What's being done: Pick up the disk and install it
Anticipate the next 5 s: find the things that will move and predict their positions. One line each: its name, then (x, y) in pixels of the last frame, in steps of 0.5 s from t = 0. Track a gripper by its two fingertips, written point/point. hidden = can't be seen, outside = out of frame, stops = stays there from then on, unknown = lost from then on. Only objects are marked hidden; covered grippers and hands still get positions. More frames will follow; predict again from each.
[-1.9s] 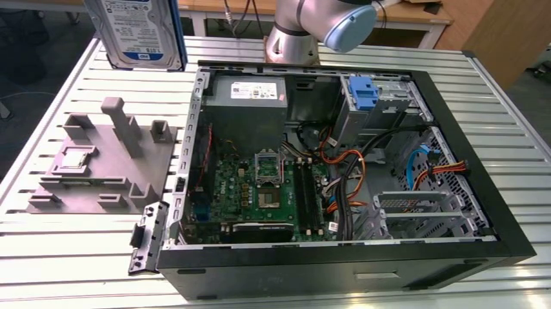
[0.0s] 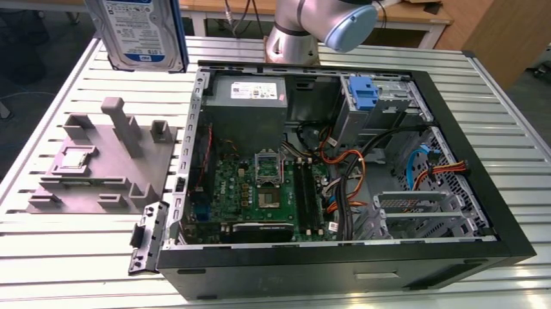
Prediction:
hard disk in blue caddy: (137, 22) (139, 25) (147, 25) (156, 25) (161, 26) (163, 26) (163, 26) (164, 27) (170, 29) (182, 30) (199, 31)
gripper: outside outside outside/(106, 1) outside/(117, 1) outside/(124, 2) outside/(124, 2) outside/(124, 2) outside/(125, 3) outside/(125, 6) outside/(142, 8) outside/(162, 9)

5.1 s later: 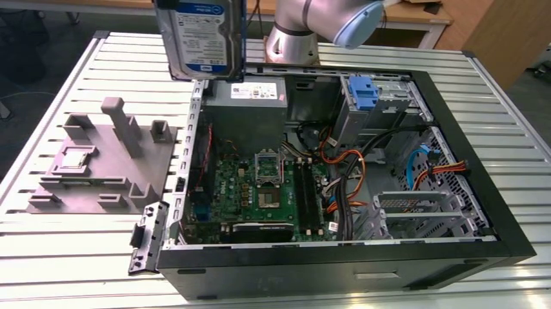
hard disk in blue caddy: (202, 31) (217, 32) (222, 36) (223, 43) (238, 45) (250, 47) (256, 51) (263, 55) (276, 58) (291, 59) (297, 60)
gripper: outside/(166, 9) outside/(186, 10) (195, 2)/(192, 13) (194, 10)/(191, 22) (207, 13)/(204, 25) (222, 16)/(220, 27) (228, 19)/(227, 31) (231, 26)/(229, 38) (243, 30)/(242, 42) (261, 31)/(261, 44) (270, 32)/(271, 45)

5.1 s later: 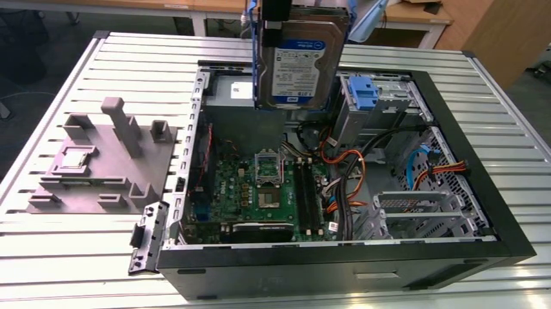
hard disk in blue caddy: (299, 60) (299, 61) (299, 62) (300, 66) (300, 69) (301, 72) (304, 75) (309, 77) (315, 80) (321, 82) (321, 83)
gripper: (270, 32)/(271, 45) (271, 32)/(272, 45) (271, 33)/(272, 46) (271, 35)/(272, 48) (272, 37)/(272, 50) (272, 39)/(272, 53) (272, 46)/(273, 61) (282, 47)/(283, 62) (291, 48)/(293, 62) (292, 51)/(293, 66) (292, 53)/(294, 68)

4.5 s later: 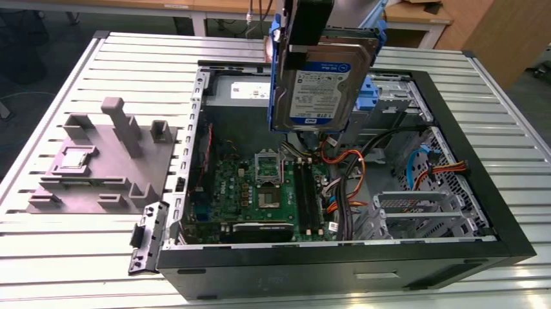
hard disk in blue caddy: (321, 82) (321, 83) (322, 84) (322, 86) (324, 93) (329, 99) (342, 104) (357, 105) (359, 105) stops
gripper: (292, 51)/(293, 66) (292, 53)/(294, 68) (292, 53)/(294, 68) (292, 55)/(294, 70) (293, 60)/(295, 76) (295, 68)/(296, 85) (309, 72)/(311, 88) (326, 72)/(330, 89) stops

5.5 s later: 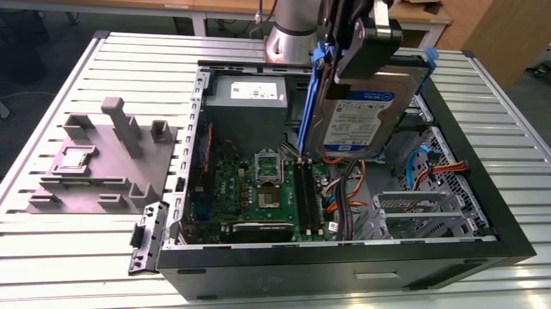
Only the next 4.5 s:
hard disk in blue caddy: (362, 111) (364, 114) (367, 117) (369, 120) (372, 123) (378, 126) (384, 129) (393, 134) (402, 139) (404, 140)
gripper: (330, 77)/(334, 94) (333, 85)/(337, 103) (338, 89)/(343, 107) (339, 89)/(344, 107) (339, 89)/(344, 107) (340, 92)/(345, 111) (348, 96)/(354, 115) (362, 99)/(369, 118) (372, 105)/(378, 125) (372, 107)/(379, 127)

